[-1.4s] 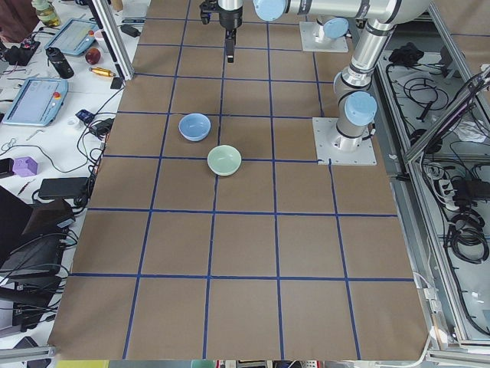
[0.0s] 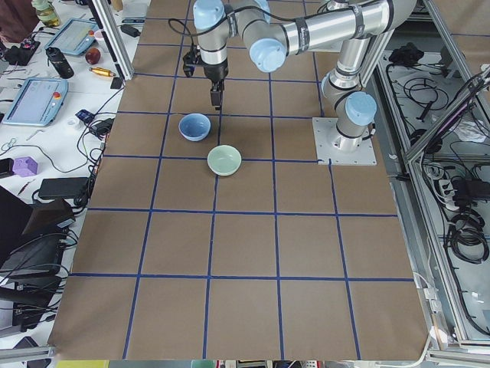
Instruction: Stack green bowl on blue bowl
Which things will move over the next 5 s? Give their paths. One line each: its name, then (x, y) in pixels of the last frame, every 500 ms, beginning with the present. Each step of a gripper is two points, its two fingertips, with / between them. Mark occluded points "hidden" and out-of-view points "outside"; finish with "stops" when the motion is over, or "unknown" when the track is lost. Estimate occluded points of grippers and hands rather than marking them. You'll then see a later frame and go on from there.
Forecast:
green bowl: (224, 160) (224, 160) (224, 160) (224, 160) (224, 160) (224, 160) (217, 148) (207, 131) (196, 115) (193, 113) (193, 117)
black robot gripper: (217, 109)/(218, 99) (212, 151)/(214, 139) (213, 175)/(215, 163) (217, 183)/(219, 171) (219, 182)/(221, 171) (218, 177)/(219, 172) (210, 163)/(212, 159) (201, 146)/(202, 142) (191, 129)/(192, 125) (188, 127)/(189, 123) (188, 131)/(188, 127)

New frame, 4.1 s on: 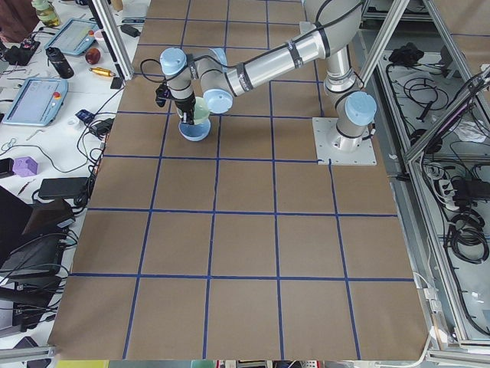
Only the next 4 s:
green bowl: (194, 110) (193, 114) (193, 118) (193, 121) (194, 123) stops
black robot gripper: (188, 124)/(189, 120) (188, 128)/(189, 124) (188, 132)/(188, 128) (188, 134)/(189, 128) (188, 136)/(189, 129) (188, 137)/(190, 128) (200, 112)/(202, 103) (212, 88)/(213, 79) (224, 63)/(224, 54)

